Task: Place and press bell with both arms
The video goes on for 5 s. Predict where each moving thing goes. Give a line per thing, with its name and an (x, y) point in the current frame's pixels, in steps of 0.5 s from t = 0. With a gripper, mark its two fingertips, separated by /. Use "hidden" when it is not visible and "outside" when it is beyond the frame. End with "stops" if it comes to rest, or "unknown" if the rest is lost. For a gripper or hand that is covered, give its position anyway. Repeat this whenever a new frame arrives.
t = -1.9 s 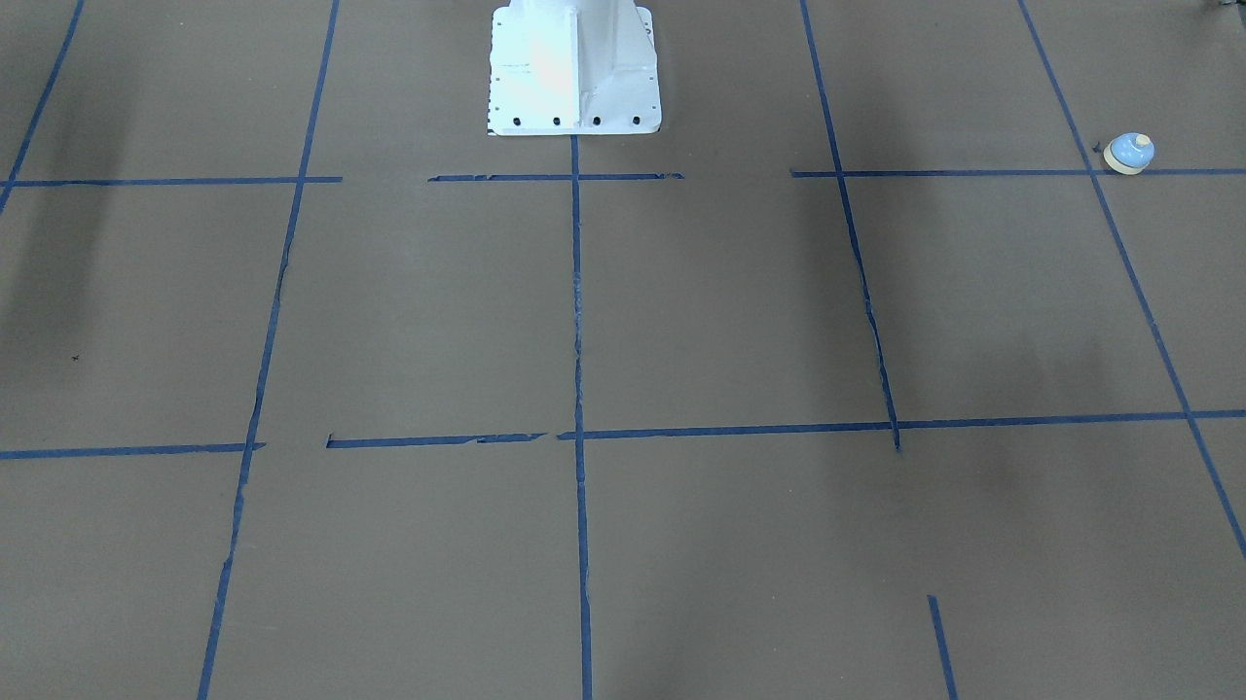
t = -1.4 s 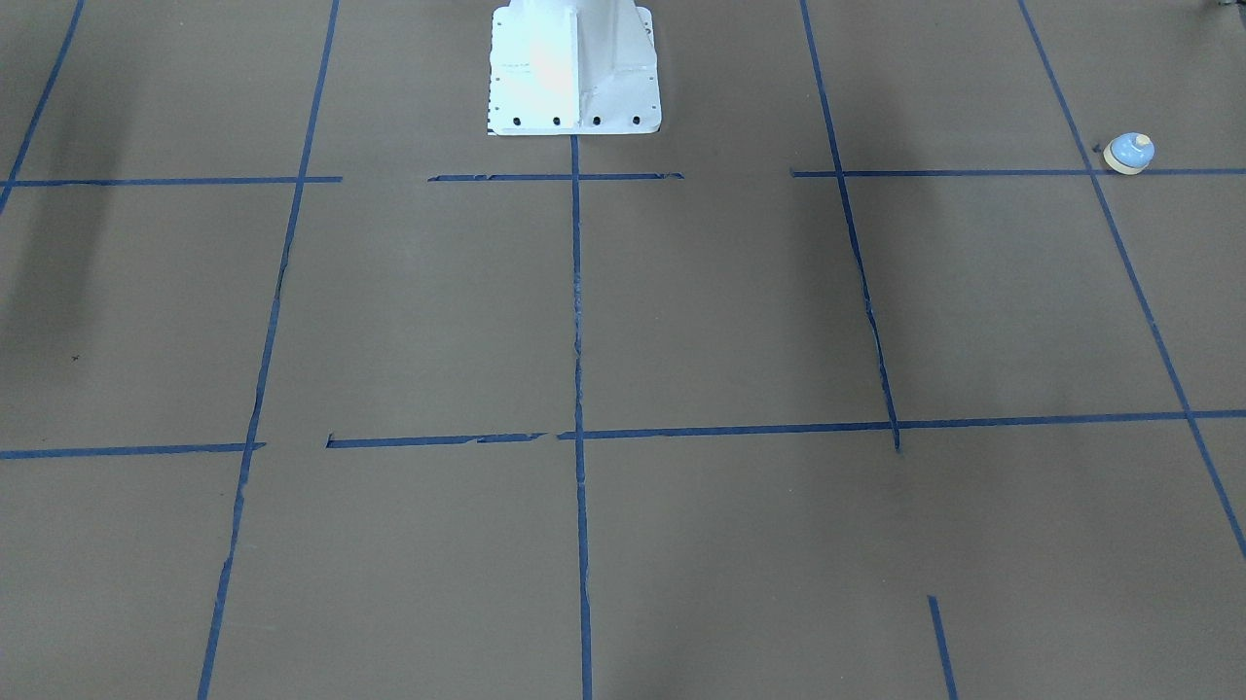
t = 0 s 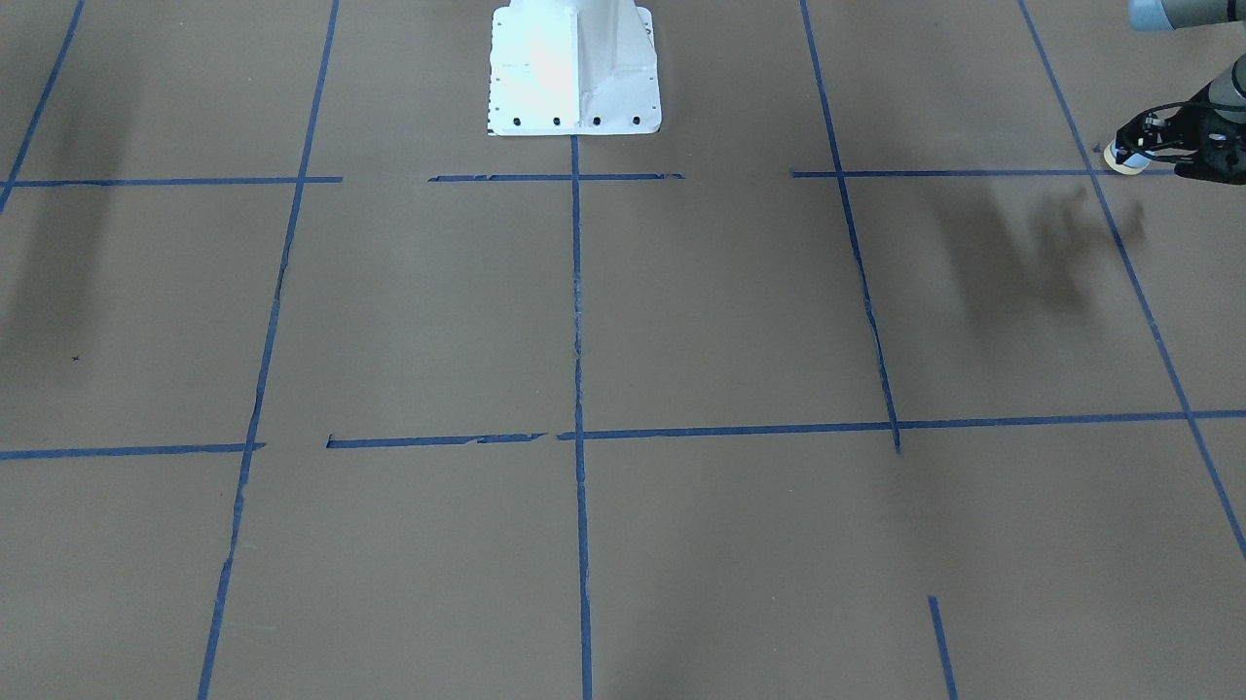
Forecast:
blue call bell: (1127, 154) (1127, 154) (1127, 154) (1126, 156) (1122, 163) (1107, 187) (1086, 219) (972, 254) (812, 290) (689, 335) (586, 383)
robot's left gripper: (1184, 169)/(1122, 160) (1162, 164)/(1104, 152) (1161, 160)/(1103, 147) (1157, 158)/(1100, 145) (1143, 165)/(1101, 153) (1152, 187)/(1109, 176) (1116, 220)/(1071, 213) (1021, 278)/(975, 273) (843, 295)/(795, 294) (684, 330)/(637, 336) (614, 377)/(567, 385)

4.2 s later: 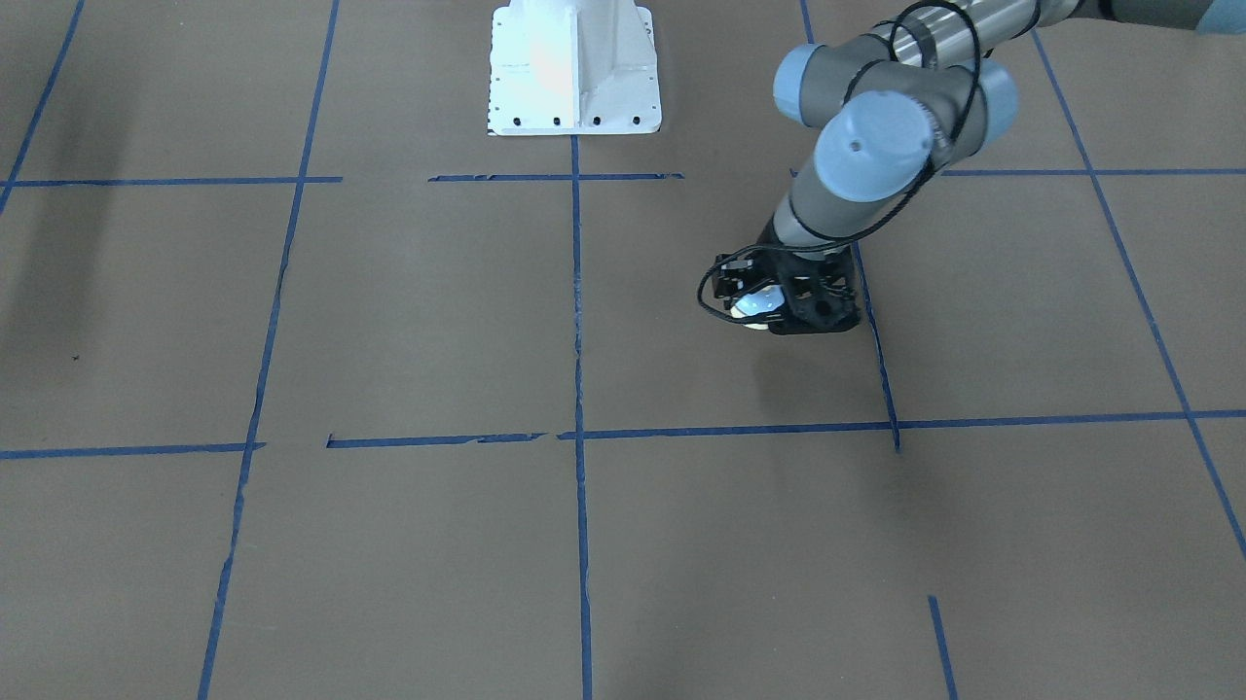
blue call bell: (755, 303) (653, 352) (578, 389) (576, 395) (574, 401) (572, 404) (572, 404) (572, 404) (572, 404) (572, 404) hidden
robot's left gripper: (782, 303)/(734, 304) (650, 348)/(603, 355) (610, 382)/(563, 391) (611, 377)/(549, 388) (611, 376)/(543, 387) (681, 372)/(607, 379) (850, 322)/(775, 316) (1078, 278)/(997, 268) outside/(1204, 204) outside outside/(1244, 158)
robot's right gripper: outside outside outside outside outside outside outside outside (1, 248)/outside (224, 264)/(141, 288) (462, 309)/(381, 325)

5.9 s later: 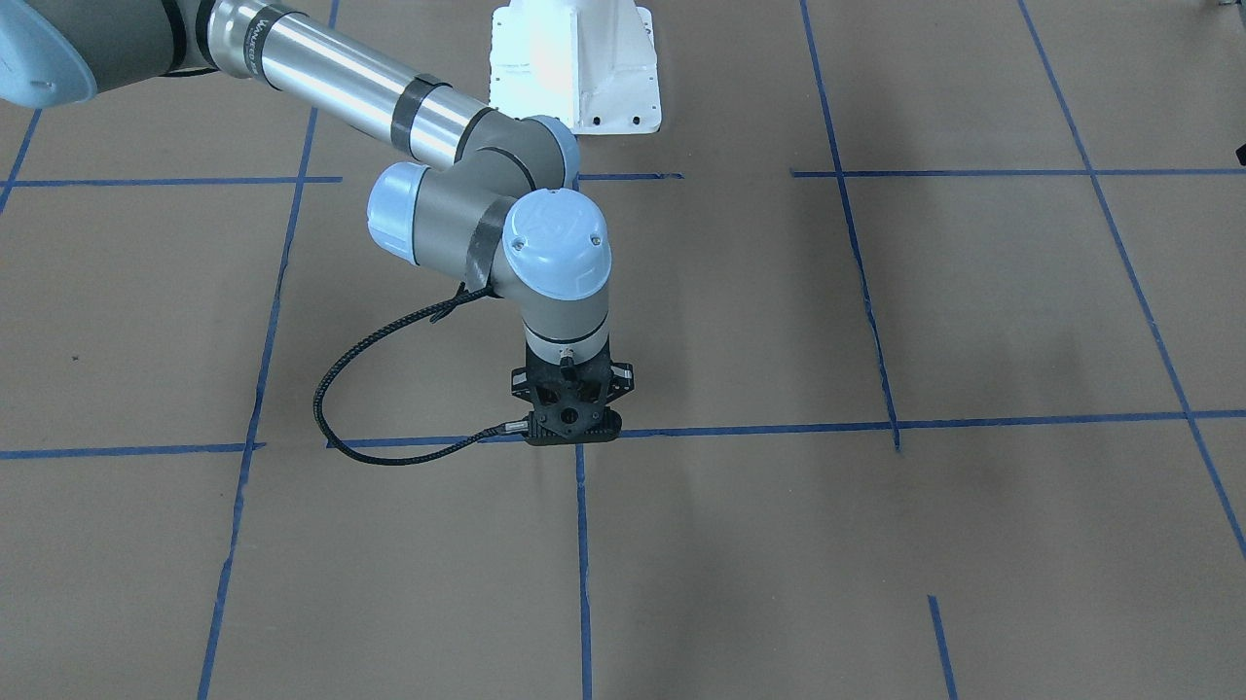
robot's right gripper: (576, 423)/(576, 423) (583, 411)/(583, 411) (581, 401)/(581, 401) (573, 403)/(573, 403) (578, 400)/(578, 400) (582, 402)/(569, 402) (453, 377)/(371, 386) (161, 348)/(63, 376) outside outside outside

